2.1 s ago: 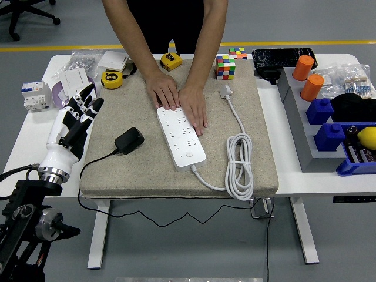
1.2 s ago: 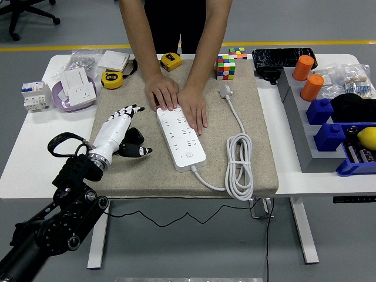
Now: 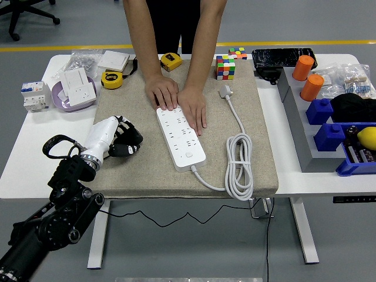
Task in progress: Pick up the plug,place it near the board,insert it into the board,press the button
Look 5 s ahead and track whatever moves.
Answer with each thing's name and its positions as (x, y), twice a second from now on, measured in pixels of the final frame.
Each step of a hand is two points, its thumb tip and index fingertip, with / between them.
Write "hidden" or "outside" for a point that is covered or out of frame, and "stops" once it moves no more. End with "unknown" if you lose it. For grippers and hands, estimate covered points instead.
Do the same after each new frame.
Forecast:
black power adapter plug: (129, 140) (141, 134) (160, 128) (166, 131) (162, 134) stops
five-fingered robot hand: (139, 147)/(135, 130) (152, 140)/(147, 124) (170, 135)/(167, 118) (175, 140)/(174, 120) (172, 142)/(171, 122) (171, 142)/(170, 123) (172, 142)/(172, 123) (177, 147)/(175, 120) (185, 134)/(176, 102) (170, 130)/(157, 112) (178, 141)/(163, 122)

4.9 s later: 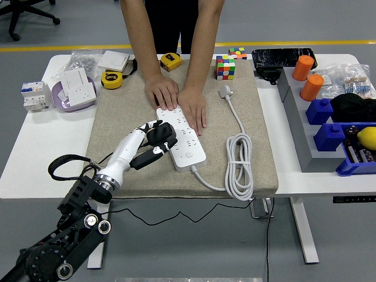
five-fingered robot hand: (176, 140)/(162, 122) (184, 145)/(168, 125) (192, 147)/(179, 127) (201, 149)/(187, 127) (216, 151)/(204, 126) (218, 168)/(206, 147) (187, 178)/(185, 154) (185, 172)/(187, 148) (186, 165)/(191, 142) (178, 175)/(186, 153) (180, 176)/(189, 154)

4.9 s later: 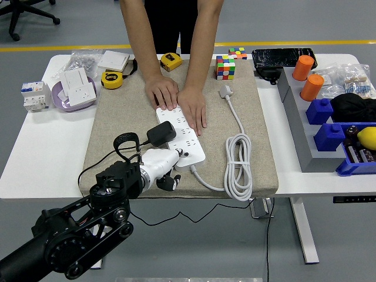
five-fingered robot hand: (179, 176)/(187, 155) (183, 174)/(192, 154) (182, 175)/(191, 155) (184, 172)/(193, 151) (197, 148)/(206, 125) (192, 114)/(193, 85) (123, 65)/(132, 42) (51, 49)/(79, 65) (39, 52)/(63, 90) (52, 44)/(69, 84) (37, 39)/(73, 42)

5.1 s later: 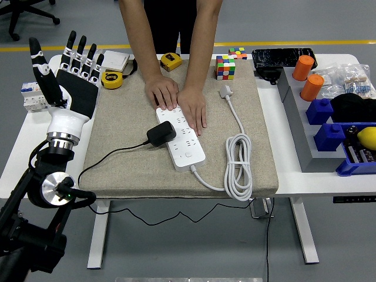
five-fingered robot hand: (33, 39)/(73, 32) (7, 53)/(53, 48) (36, 44)/(52, 86) (61, 43)/(72, 79) (145, 90)/(143, 85) (171, 140)/(158, 112) (164, 148)/(159, 122) (166, 146)/(159, 123) (168, 145)/(160, 123) (170, 143)/(161, 122) (169, 140)/(160, 122)

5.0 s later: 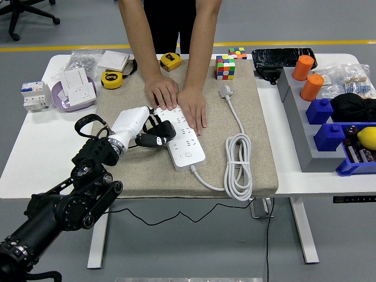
black power adapter plug: (161, 133) (162, 133) (162, 133) (163, 132) (164, 129) (154, 122) (132, 133) (135, 142) stops
five-fingered robot hand: (169, 140)/(160, 122) (169, 140)/(161, 123) (170, 140)/(162, 123) (170, 138)/(163, 122) (170, 135)/(163, 120) (159, 128)/(151, 112) (139, 139)/(130, 124) (141, 148)/(133, 133) (150, 115)/(128, 92) (59, 78)/(66, 65) (10, 69)/(24, 89)
human hand on the left: (177, 93)/(175, 107) (177, 93)/(175, 107) (177, 93)/(175, 107) (177, 93)/(175, 107) (177, 93)/(175, 107) (177, 93)/(175, 107) (177, 93)/(175, 107) (177, 93)/(175, 107) (177, 93)/(175, 107) (177, 94)/(175, 107) (159, 94)/(158, 106)
human hand on the right: (177, 103)/(193, 129) (177, 103)/(193, 129) (177, 103)/(193, 129) (177, 103)/(193, 129) (177, 103)/(193, 129) (177, 103)/(193, 129) (177, 103)/(193, 129) (177, 103)/(193, 129) (177, 103)/(193, 128) (175, 86)/(194, 104) (197, 35)/(207, 44)

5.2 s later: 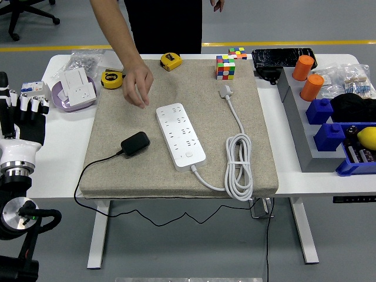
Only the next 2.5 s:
five-fingered robot hand: (2, 73)/(12, 112) (0, 107)/(12, 73) (0, 116)/(10, 62) (0, 112)/(15, 76) (0, 120)/(5, 119) (0, 94)/(13, 87)
human hand on the left: (147, 93)/(147, 105) (141, 135)/(138, 146) (138, 138)/(134, 152) (139, 139)/(129, 146) outside outside
human hand on the right: (213, 5)/(215, 11) outside outside outside (229, 11)/(231, 21) (217, 23)/(223, 32)

